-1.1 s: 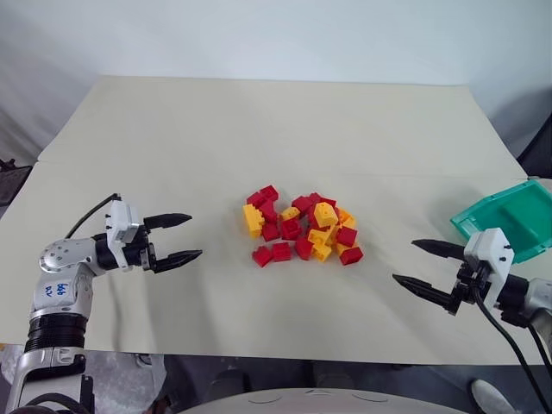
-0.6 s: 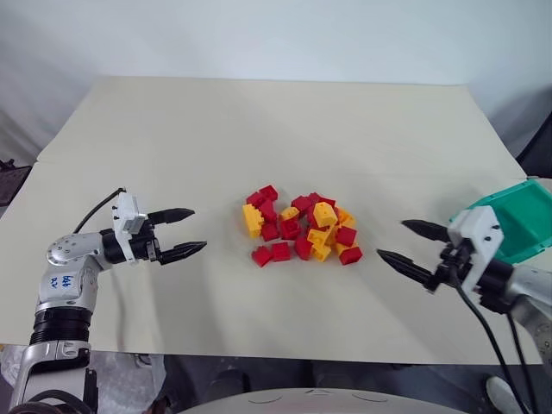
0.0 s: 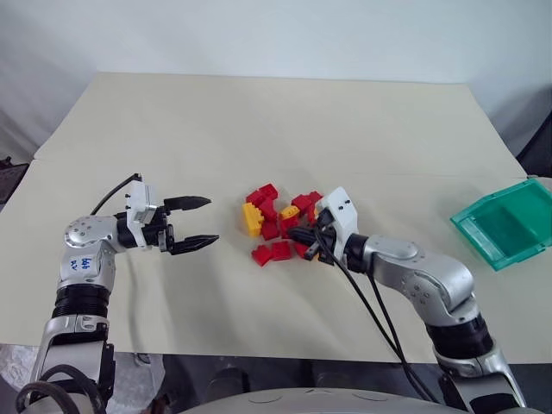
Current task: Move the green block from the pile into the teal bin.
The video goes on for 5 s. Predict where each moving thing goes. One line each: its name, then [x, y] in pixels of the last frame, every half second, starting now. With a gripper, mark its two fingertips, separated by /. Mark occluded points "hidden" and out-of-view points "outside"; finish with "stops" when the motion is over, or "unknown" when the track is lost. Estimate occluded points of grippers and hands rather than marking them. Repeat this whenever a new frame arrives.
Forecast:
green block: hidden [320, 217] [320, 217] [317, 216] [317, 216] [316, 218] [313, 223] [317, 219] [325, 216] [330, 216] [356, 218]
small yellow block: [325, 214] [307, 174] [294, 160] [291, 160] [291, 160] [291, 160] [291, 160] [290, 160] stops
small yellow block: [321, 251] [323, 250] [323, 249] [320, 248] [320, 248] [323, 251] [331, 256] [337, 263] stops
small red block: [304, 248] [306, 248] [305, 247] [302, 246] [302, 246] [301, 249] [298, 255] stops
small red block: hidden [315, 233] [314, 232] [311, 231] [311, 231] [312, 234] [312, 240] [319, 238] [325, 236] [321, 243] [316, 250]
yellow block: hidden [335, 232] [335, 230] [332, 229] [332, 229] [332, 229] [333, 230] [337, 227] [341, 224] [344, 225] [354, 227]
left gripper: [211, 201]/[219, 236] [213, 202]/[222, 238] [214, 205]/[223, 240] [213, 207]/[222, 243] [209, 211]/[219, 248] [209, 210]/[220, 249] [211, 207]/[223, 245] [219, 202]/[230, 240] [228, 198]/[238, 236] [229, 199]/[240, 237] [242, 197]/[253, 235]
right gripper: [288, 230]/[289, 235] [329, 206]/[330, 210] [380, 206]/[371, 222] [393, 207]/[372, 236] [338, 200]/[322, 224] [311, 204]/[301, 227] [301, 216]/[300, 244] [309, 212]/[304, 238] [320, 206]/[309, 234] [320, 201]/[310, 227] [348, 195]/[339, 215]

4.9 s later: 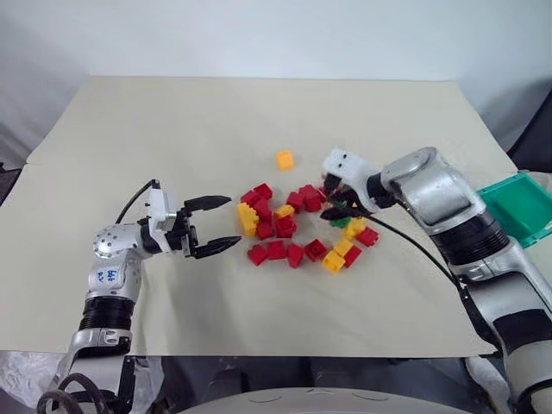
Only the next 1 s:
green block: [341, 216] [418, 222] [495, 228]
left gripper: [232, 199]/[242, 237] [284, 186]/[296, 224] [336, 173]/[349, 211]
right gripper: [329, 195]/[320, 216] [427, 193]/[413, 209] [525, 191]/[507, 201]

